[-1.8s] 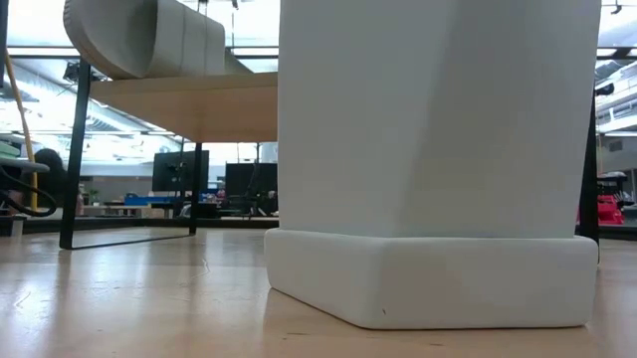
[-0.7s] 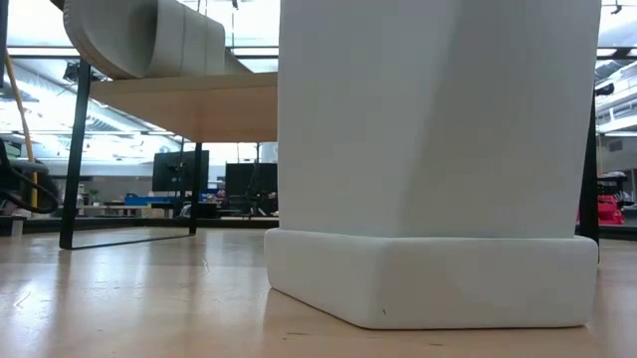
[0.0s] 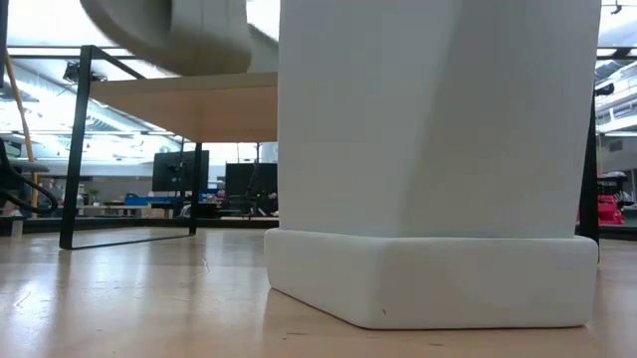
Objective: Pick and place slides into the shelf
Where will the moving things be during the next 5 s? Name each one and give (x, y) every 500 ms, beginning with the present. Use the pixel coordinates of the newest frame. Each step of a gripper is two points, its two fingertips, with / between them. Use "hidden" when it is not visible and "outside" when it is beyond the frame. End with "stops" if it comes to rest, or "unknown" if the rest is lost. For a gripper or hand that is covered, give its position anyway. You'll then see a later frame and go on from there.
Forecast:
white slide sandal: (189, 22) (267, 0) hidden hidden hidden (179, 0) (174, 0) (171, 0) (167, 3) stops

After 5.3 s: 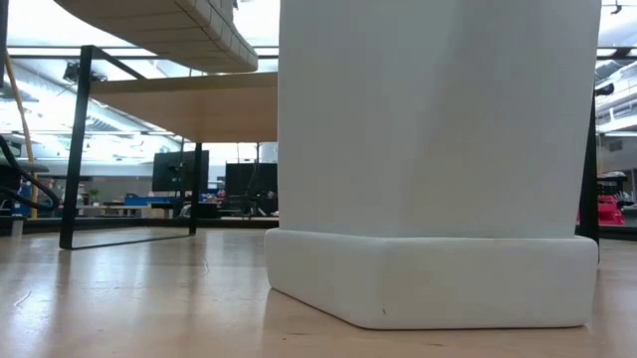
white slide sandal: (167, 8) (174, 14) (181, 20) (182, 20) (175, 22) (169, 25) (160, 26) (162, 31) (164, 33) stops
left gripper: outside outside outside outside outside (125, 16)/(124, 0) (108, 17)/(110, 0) (123, 35)/(123, 10) (133, 43)/(131, 15) (133, 43)/(131, 14) (121, 57)/(112, 6)

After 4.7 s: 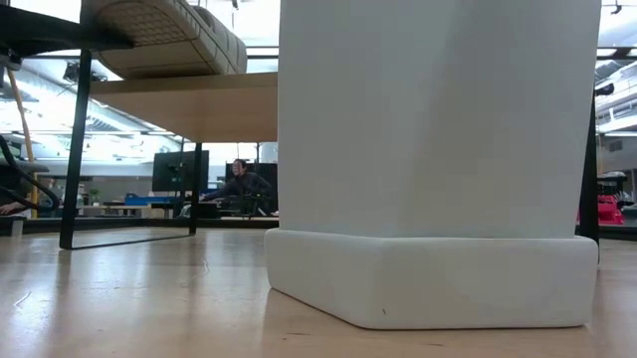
left gripper: (133, 44)/(131, 14) (112, 66)/(99, 0) outside outside outside outside outside outside outside outside outside
right gripper: outside outside outside outside outside outside outside (508, 114)/(547, 119) (493, 174)/(532, 179) (491, 184)/(526, 189) (489, 194)/(519, 199)

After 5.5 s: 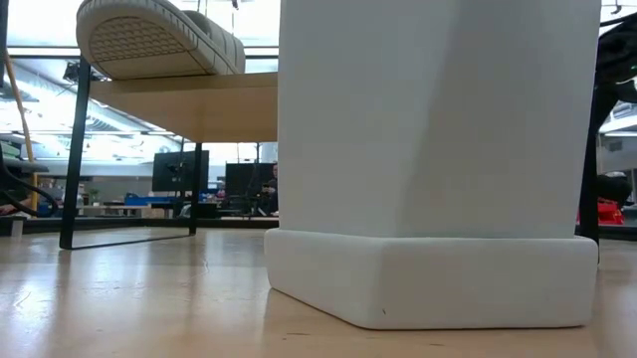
right gripper: (488, 204)/(513, 209) (488, 182)/(513, 187) (488, 174)/(513, 179) (483, 164)/(508, 169) (464, 101)/(489, 106) outside outside outside outside outside outside

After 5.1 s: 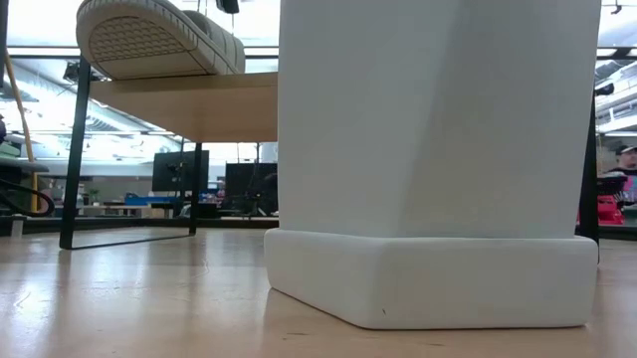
white slide sandal: hidden hidden hidden hidden (280, 3) (266, 17) (301, 4) (311, 6) (311, 15) stops

